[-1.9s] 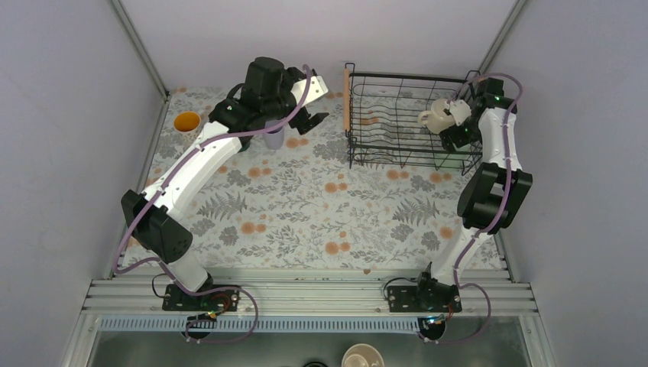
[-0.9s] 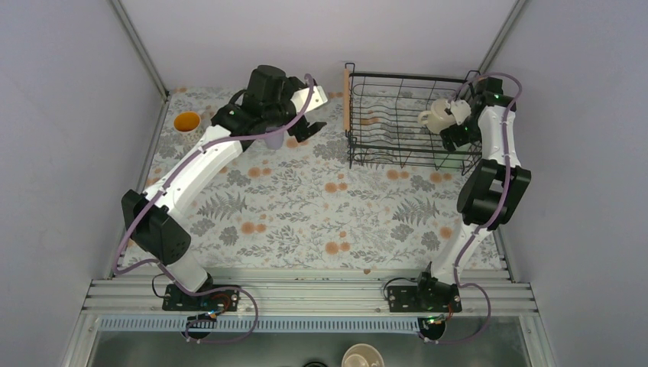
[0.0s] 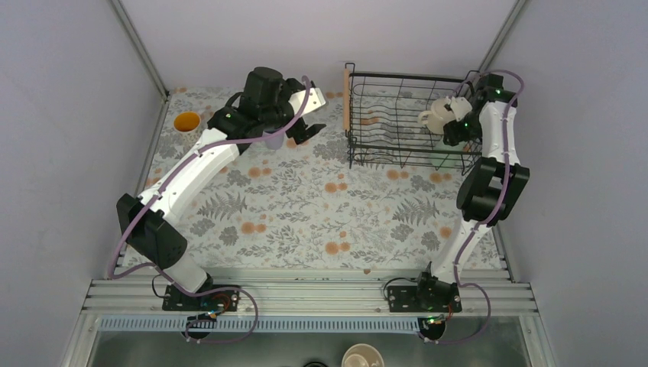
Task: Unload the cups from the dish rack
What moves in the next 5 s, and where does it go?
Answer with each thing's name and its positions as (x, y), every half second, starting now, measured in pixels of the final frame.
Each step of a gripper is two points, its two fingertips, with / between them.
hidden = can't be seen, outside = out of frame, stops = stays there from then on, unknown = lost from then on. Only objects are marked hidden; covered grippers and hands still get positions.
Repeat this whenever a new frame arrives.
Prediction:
light green cup: (449, 152) (414, 96) (390, 75) (376, 71) (369, 72) (365, 73) (362, 72) (347, 53) (285, 44) hidden hidden
robot's left gripper: (309, 92)/(325, 126) (322, 84)/(336, 120) (323, 74)/(328, 101) (334, 77)/(330, 101) (338, 75)/(330, 101) (351, 80)/(344, 99) (348, 88)/(348, 90) (336, 75)/(336, 76) (284, 57)/(284, 59) (254, 121)/(254, 123) (193, 171)/(193, 172)
robot's right gripper: (446, 141)/(463, 136) (418, 91)/(436, 79) (402, 72)/(415, 57) (398, 71)/(405, 56) (392, 73)/(397, 59) (385, 72)/(390, 60) (384, 76)/(387, 63) (384, 81)/(397, 59) (402, 97)/(431, 78) (407, 113)/(436, 94) (408, 117)/(436, 97)

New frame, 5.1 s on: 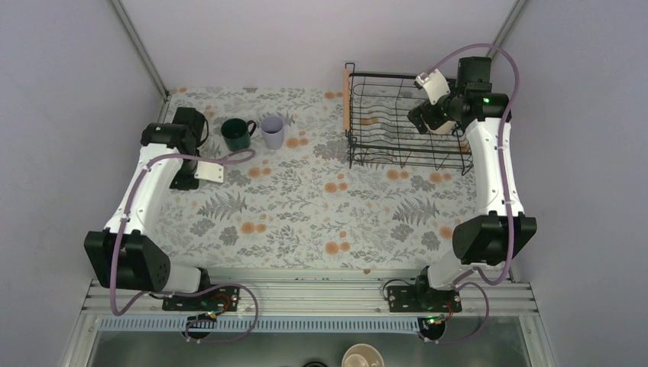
light green cup: hidden (188, 197) (186, 191) (185, 184) (190, 174) (198, 167) (211, 165) (225, 164) (240, 164) stops
robot's left gripper: (186, 180)/(186, 181) (181, 200)/(181, 202) (179, 191)/(182, 205) (159, 133)/(165, 157) (179, 150)/(184, 173) (160, 141)/(172, 164) (180, 129)/(189, 155) (217, 124)/(220, 150) (229, 134)/(230, 156) (227, 120)/(229, 145) (247, 121)/(245, 147)
robot's right gripper: (408, 117)/(436, 97) (408, 123)/(435, 103) (408, 123)/(435, 103) (413, 117)/(442, 97) (414, 112)/(443, 92) (411, 122)/(438, 103) (409, 123)/(436, 104) (407, 125)/(433, 106) (405, 129)/(430, 110) (403, 131)/(427, 113) (402, 132)/(427, 114)

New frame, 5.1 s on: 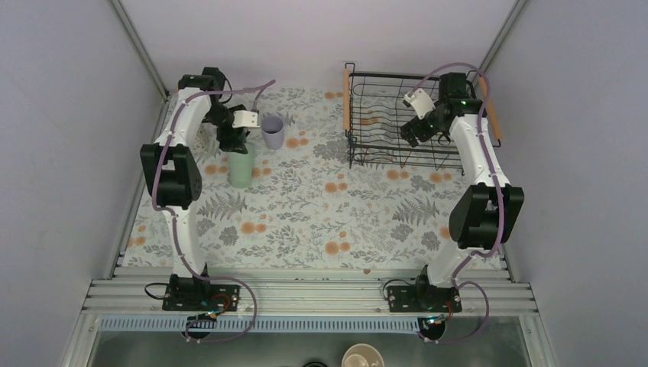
light green cup: (241, 164) (240, 165) (232, 165) (227, 169) (224, 172) (221, 175) (217, 178) (211, 181) hidden hidden hidden
robot's left gripper: (248, 128)/(246, 153) (247, 138)/(245, 160) (247, 148)/(246, 166) (246, 157)/(245, 172) (240, 156)/(240, 168) (238, 161)/(238, 169) (236, 164)/(236, 169) (224, 163)/(223, 173) (214, 177)/(214, 182) (210, 182)/(210, 183) (218, 139)/(218, 140)
robot's right gripper: (402, 136)/(426, 118) (401, 140)/(424, 123) (400, 141)/(424, 124) (401, 142)/(424, 124) (401, 143)/(424, 126) (402, 145)/(425, 127) (402, 145)/(425, 127) (402, 150)/(425, 132) (406, 149)/(429, 130) stops

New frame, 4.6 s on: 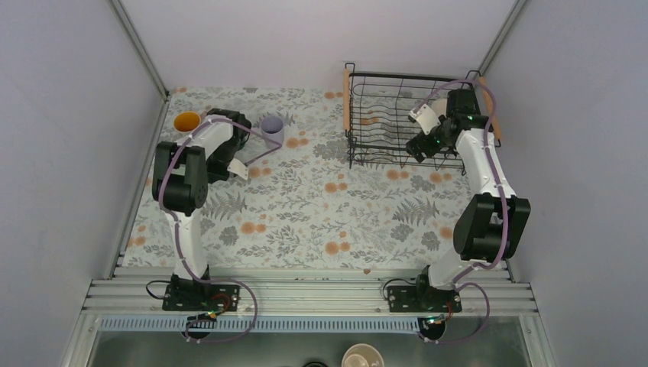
light green cup: hidden hidden (190, 150) (190, 156) (190, 167) (187, 171) stops
robot's left gripper: (210, 180)/(210, 182) (215, 126)/(215, 128) (197, 137)/(198, 138) (197, 157)/(198, 158) (193, 164)/(194, 165) (191, 167)/(192, 168) (188, 162)/(195, 174) (193, 107)/(208, 134) (239, 69)/(261, 98) (262, 78)/(285, 106) (262, 83)/(284, 110)
robot's right gripper: (407, 150)/(430, 132) (408, 148)/(431, 130) (410, 147)/(433, 128) (410, 147)/(434, 129) (410, 146)/(434, 128) (410, 146)/(434, 128) (410, 146)/(434, 128) (420, 127)/(449, 109) (428, 127)/(453, 110) (432, 123)/(450, 99) (421, 123)/(436, 99)

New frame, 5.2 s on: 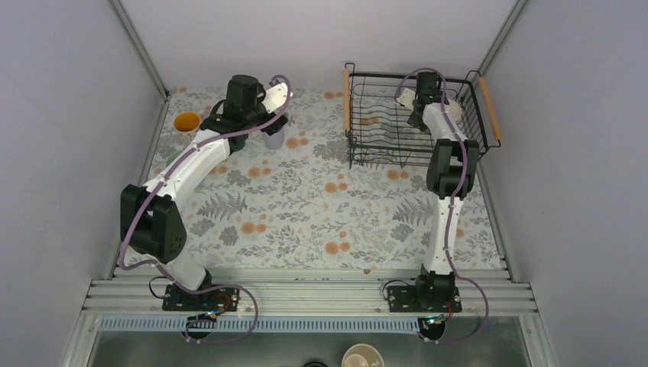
cream mug: (443, 116) (444, 114) (446, 112) (443, 111) (434, 113) (420, 121) (410, 108) (402, 91) (392, 81) (384, 87) (371, 96)
robot's left gripper: (262, 87)/(284, 113) (263, 86)/(285, 113) (264, 93)/(286, 120) (265, 92)/(287, 120) (265, 89)/(286, 118) (274, 93)/(294, 123) (311, 79)/(323, 111) (350, 77)/(355, 106) (370, 80)/(368, 107) (386, 103)/(384, 110) (377, 110)/(377, 113)
robot's right gripper: (422, 122)/(436, 98) (426, 113)/(439, 90) (428, 107)/(435, 94) (431, 102)/(434, 97) (427, 104)/(431, 100) (416, 109)/(420, 105) (413, 99)/(416, 96) (412, 70)/(415, 67) (405, 63)/(408, 60) (392, 70)/(394, 67) (395, 74)/(406, 58)

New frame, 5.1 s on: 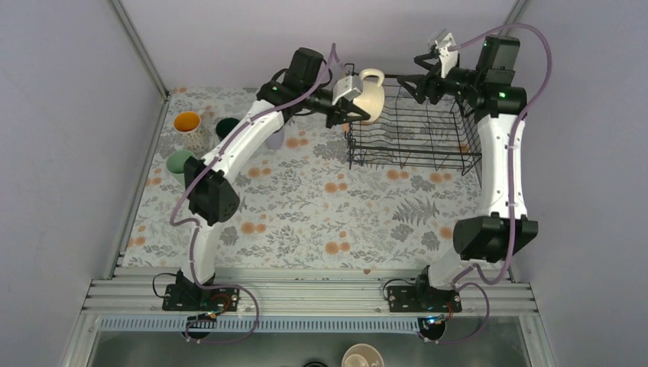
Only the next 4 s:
cream mug: (368, 98) (290, 109) (250, 176) (252, 179) stops
robot's left gripper: (369, 114)/(369, 116) (295, 133)/(295, 137) (252, 192)/(251, 194) (252, 193)/(252, 196) (255, 196)/(255, 198) (255, 186)/(256, 206) (235, 122)/(251, 155) (169, 149)/(211, 165) (149, 178)/(192, 179)
robot's right gripper: (399, 79)/(416, 60) (411, 96)/(436, 78) (413, 105)/(438, 85) (418, 108)/(445, 87) (415, 113)/(441, 92) (415, 114)/(441, 93) (407, 148)/(436, 126) (404, 188)/(437, 166) (402, 190)/(436, 169)

